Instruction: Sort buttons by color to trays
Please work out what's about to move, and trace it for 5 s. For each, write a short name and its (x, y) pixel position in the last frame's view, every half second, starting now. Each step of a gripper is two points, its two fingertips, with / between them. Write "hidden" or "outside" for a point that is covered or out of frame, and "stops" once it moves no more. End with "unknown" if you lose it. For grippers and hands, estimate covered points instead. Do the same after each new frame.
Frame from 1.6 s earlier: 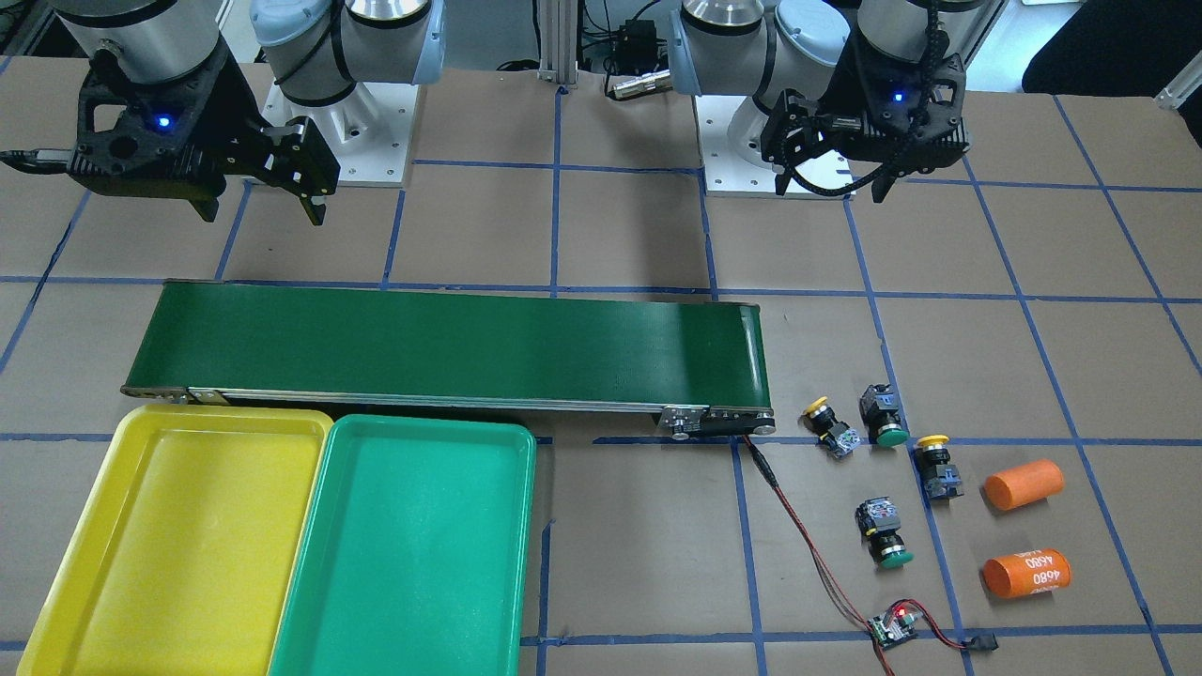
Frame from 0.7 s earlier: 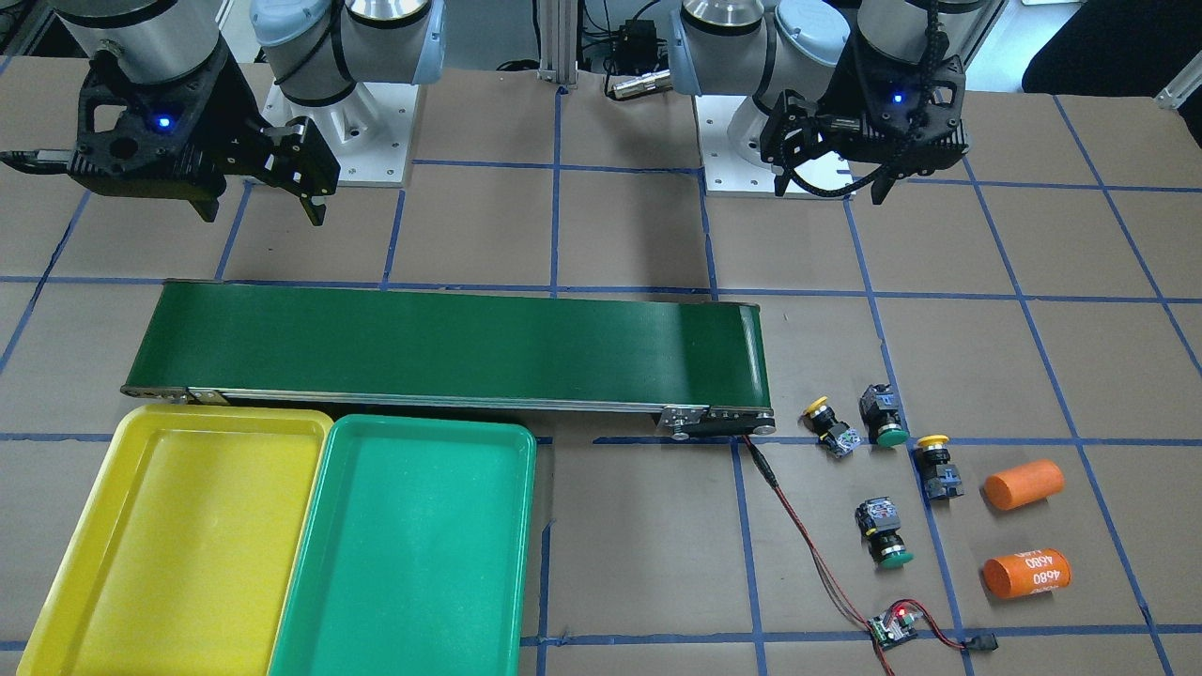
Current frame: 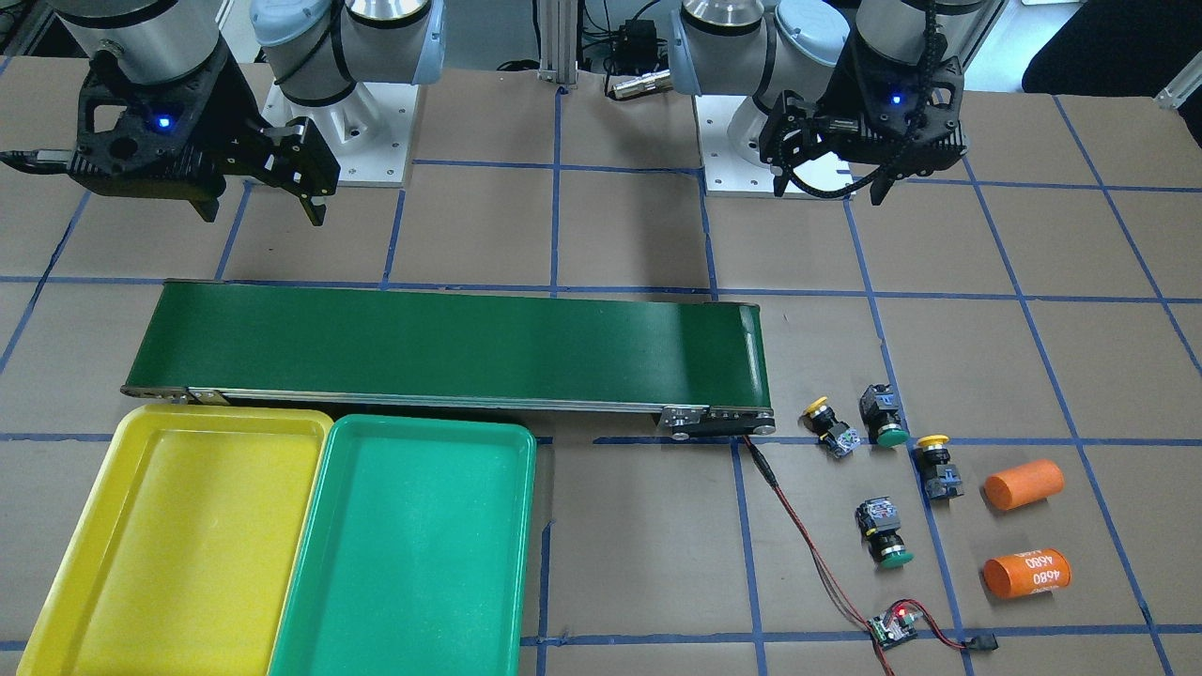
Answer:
robot's left gripper: (871, 196)/(783, 189) (873, 196)/(784, 189) (874, 194)/(785, 187) (918, 207)/(834, 208) (1012, 297)/(932, 304) (1063, 418)/(989, 429) (1085, 507)/(1012, 514) (1082, 545)/(1010, 550) (1072, 560)/(1002, 562) stops

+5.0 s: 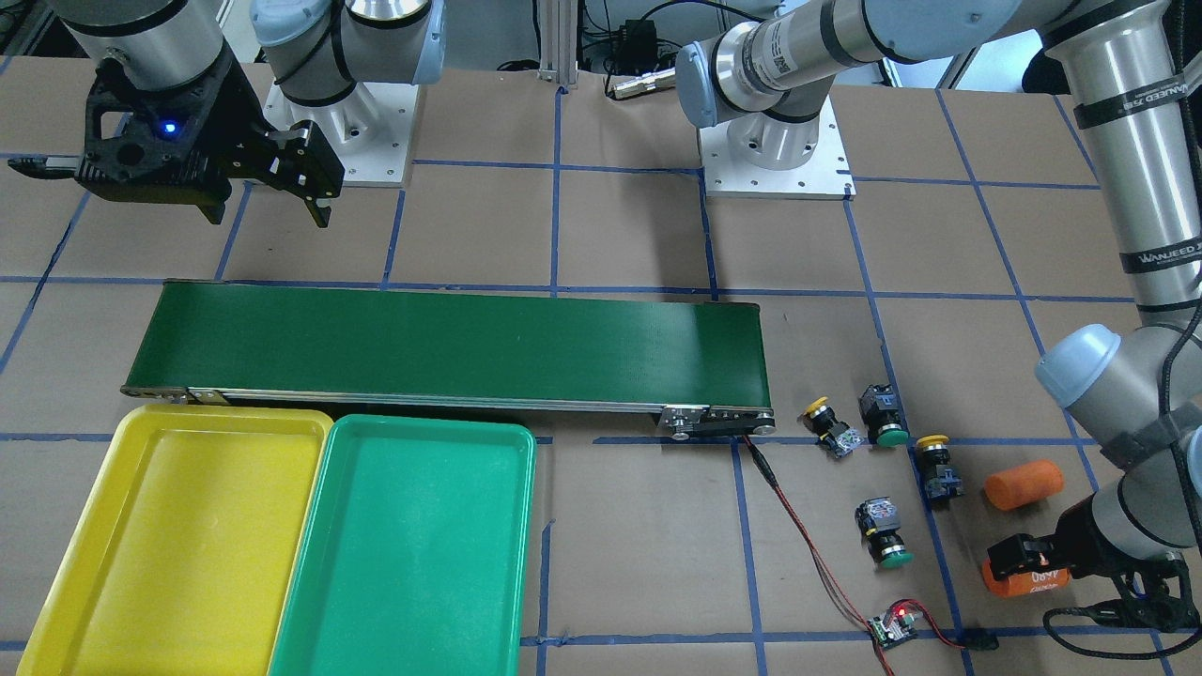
orange cylinder marked 4680: (1027, 573) (1031, 577) (1034, 581) (1037, 584) (1039, 584) (1024, 569) (969, 522) (868, 454) (768, 386) (729, 363) (725, 364)
robot's left gripper: (1073, 569)/(1002, 569) (1074, 566)/(1003, 567) (1082, 567)/(1010, 569) (1080, 568)/(1008, 569) (1073, 572)/(1006, 572) (1062, 559)/(994, 557) (941, 468)/(872, 464) (811, 398)/(745, 392) (774, 364)/(712, 360) (771, 352)/(709, 349) (775, 345)/(707, 341)

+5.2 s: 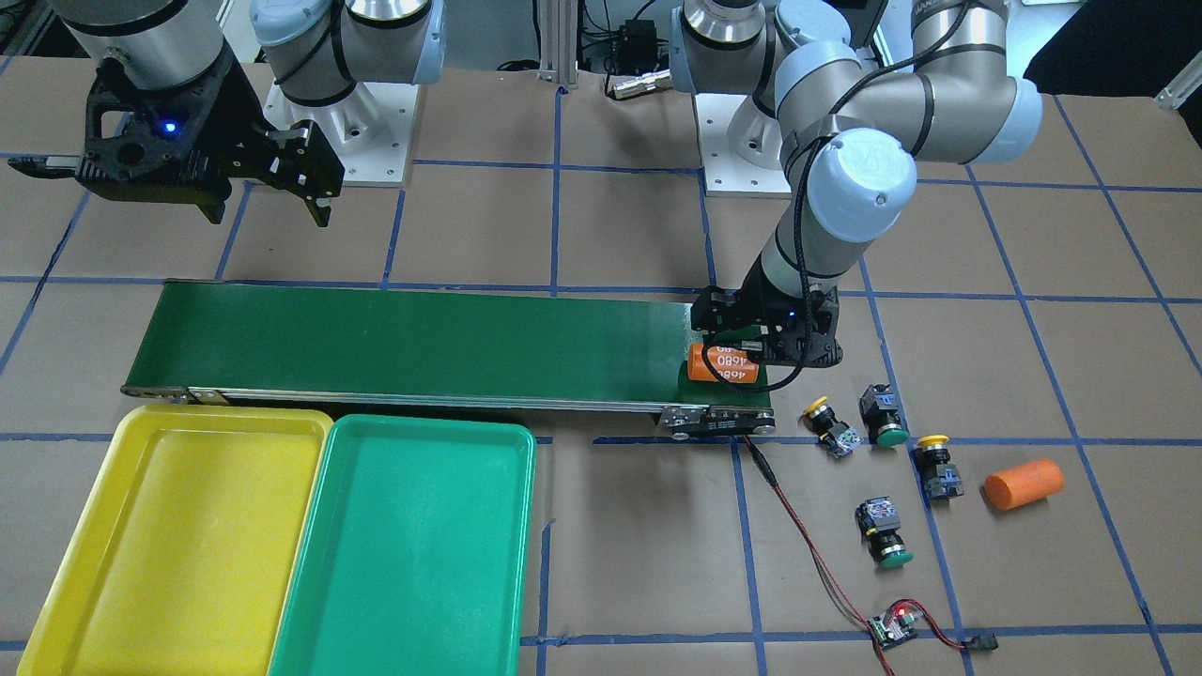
orange cylinder marked 4680: (723, 364) (706, 363) (689, 362) (673, 360) (661, 359) (647, 358) (623, 352) (607, 347) (592, 342) (575, 340) (558, 340)
plain orange cylinder: (1024, 484) (1024, 484) (1024, 484) (1024, 484) (1024, 484) (1024, 484) (1024, 485) (1026, 485) (1028, 486) (971, 452) (882, 400)
robot's left gripper: (785, 335)/(715, 331) (895, 325)/(819, 328) (1041, 400)/(971, 411) (1076, 460)/(1009, 470) (1081, 473)/(1018, 483) (1078, 475)/(1016, 485) (1074, 476)/(1012, 485) (1068, 478)/(1007, 487) (1063, 480)/(1005, 488) (1068, 470)/(1006, 475) (949, 408)/(880, 398)

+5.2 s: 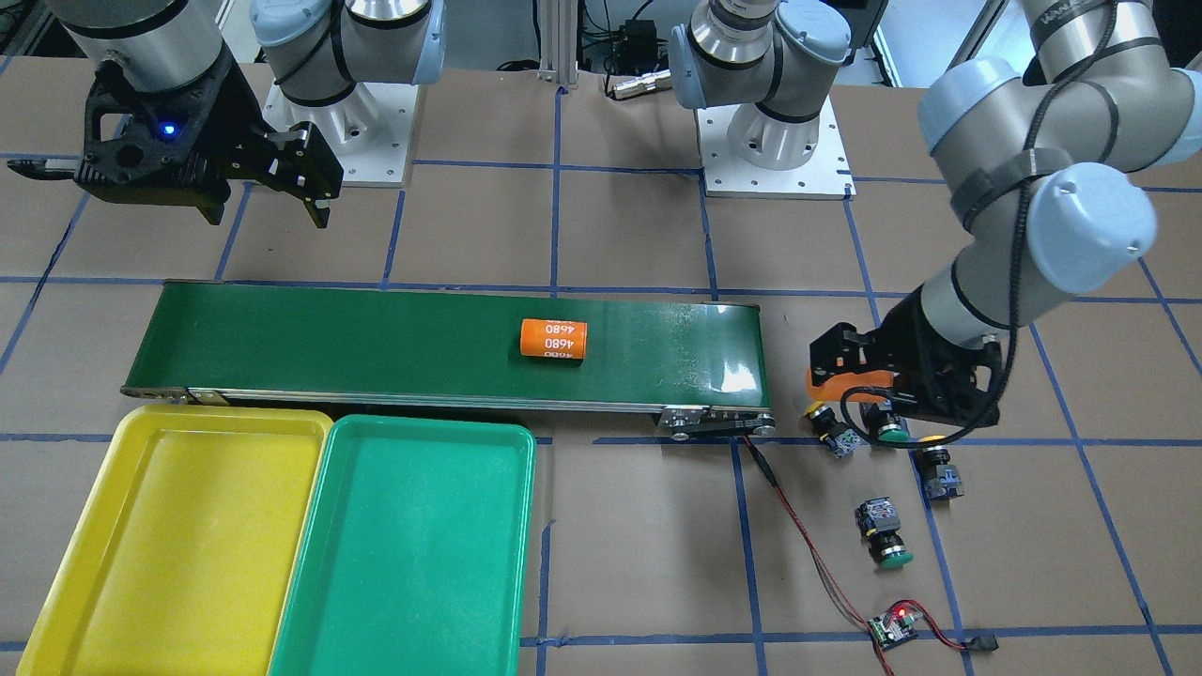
orange cylinder marked 4680: (552, 340) (537, 339) (521, 338) (505, 337) (490, 336) (475, 335) (460, 334) (445, 334) (430, 334) (414, 333) (398, 332)
plain orange cylinder: (849, 381) (796, 370) (743, 358) (722, 354) (716, 353) (703, 352) (688, 351) (673, 350) (659, 350) (644, 349) (629, 349)
yellow push button: (937, 468) (937, 468) (937, 468) (937, 468) (937, 468) (937, 468) (937, 468) (937, 468) (937, 468) (940, 468) (907, 446)
robot's left gripper: (891, 388)/(822, 377) (786, 369)/(721, 358) (766, 364)/(703, 354) (764, 358)/(702, 347) (766, 348)/(700, 336) (836, 334)/(759, 325) (982, 382)/(905, 384) (1037, 446)/(965, 447) (1008, 465)/(941, 465) (982, 470)/(923, 469) (961, 470)/(938, 470)

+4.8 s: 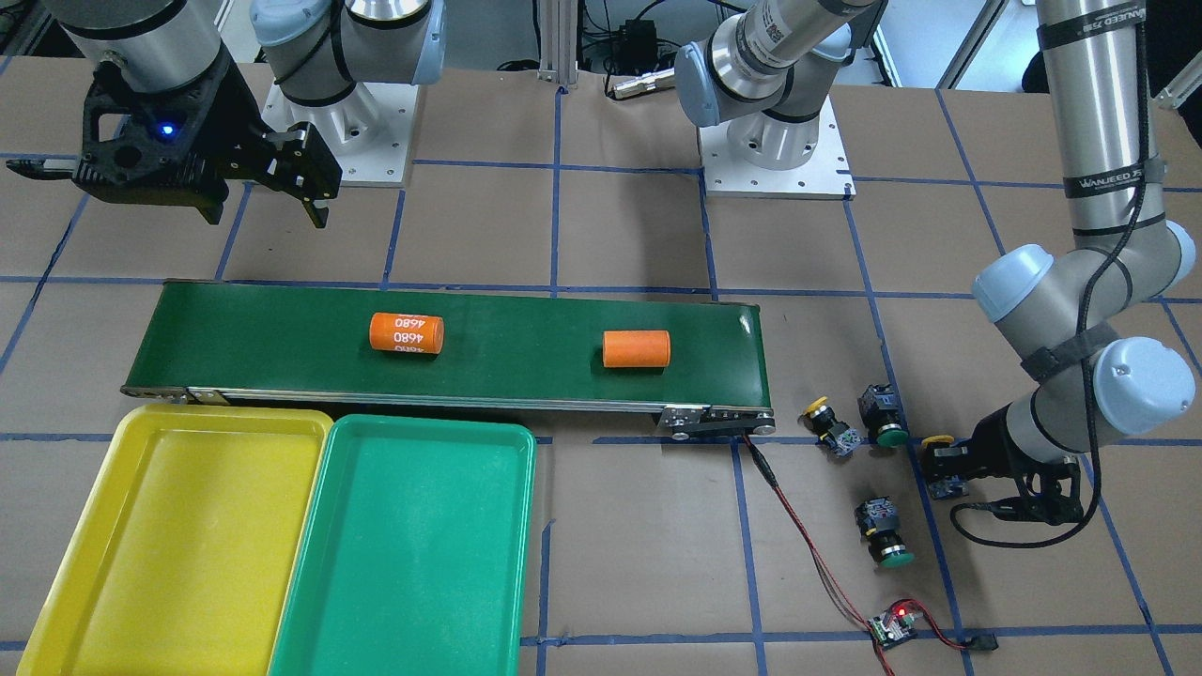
orange cylinder marked 4680: (406, 332) (390, 332) (374, 332) (358, 332) (341, 331) (325, 330) (309, 328) (294, 328) (278, 327) (262, 326) (245, 326)
plain orange cylinder: (637, 349) (621, 349) (605, 348) (589, 347) (572, 346) (556, 346) (540, 345) (525, 344) (510, 342) (494, 341) (478, 341)
yellow push button: (943, 468) (870, 423) (798, 379) (749, 353) (733, 353) (719, 353) (709, 355) (694, 355) (678, 355) (662, 354) (646, 354)
green push button: (883, 415) (883, 415) (883, 415) (883, 415) (883, 415) (883, 415) (883, 415) (883, 415) (883, 415) (892, 413) (907, 409)
robot's left gripper: (964, 472)/(928, 471) (965, 455)/(941, 454) (854, 397)/(827, 393) (761, 362)/(736, 357) (753, 369)/(729, 364) (765, 359)/(711, 349) (831, 371)/(758, 363) (962, 390)/(891, 383) (956, 413)/(891, 405) (927, 419)/(868, 411) (897, 414)/(875, 411)

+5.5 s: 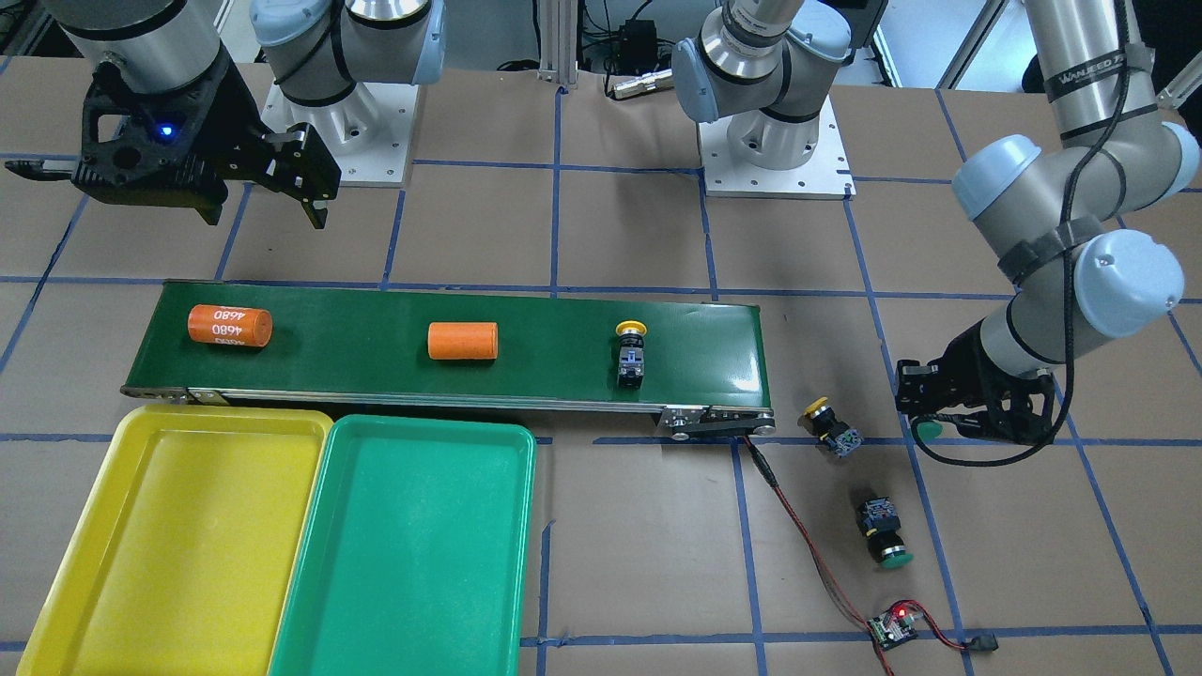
orange cylinder marked 4680: (229, 325) (212, 324) (195, 323) (178, 323) (164, 322) (149, 321) (116, 326) (77, 341) stops
plain orange cylinder: (462, 340) (445, 339) (428, 338) (413, 338) (399, 338) (385, 338) (365, 336) (350, 336) (335, 336) (319, 335) (304, 334)
yellow push button: (631, 353) (614, 352) (597, 351) (582, 351) (568, 350) (554, 349) (535, 349) (520, 349) (504, 349) (489, 348) (474, 347)
green push button: (920, 406) (813, 374) (733, 352) (726, 355) (719, 358) (710, 358) (690, 357) (677, 357) (662, 356) (647, 356) (632, 355)
yellow push button: (830, 426) (830, 426) (830, 426) (830, 426) (830, 426) (830, 426) (830, 426) (830, 426) (836, 422) (843, 416) (850, 410)
robot's left gripper: (922, 404)/(898, 401) (814, 363)/(789, 361) (755, 351)/(731, 348) (750, 355)/(727, 351) (770, 351)/(710, 343) (844, 355)/(770, 350) (916, 388)/(848, 394) (907, 421)/(845, 433) (881, 429)/(823, 442) (860, 430)/(828, 437) (873, 426)/(844, 431)
robot's right gripper: (320, 221)/(222, 218) (319, 221)/(221, 219) (319, 221)/(221, 219) (318, 221)/(221, 219) (318, 221)/(221, 219) (318, 221)/(221, 219) (316, 221)/(218, 218) (314, 225)/(216, 223) (303, 227)/(208, 223) (297, 218)/(206, 212) (312, 300)/(226, 295)

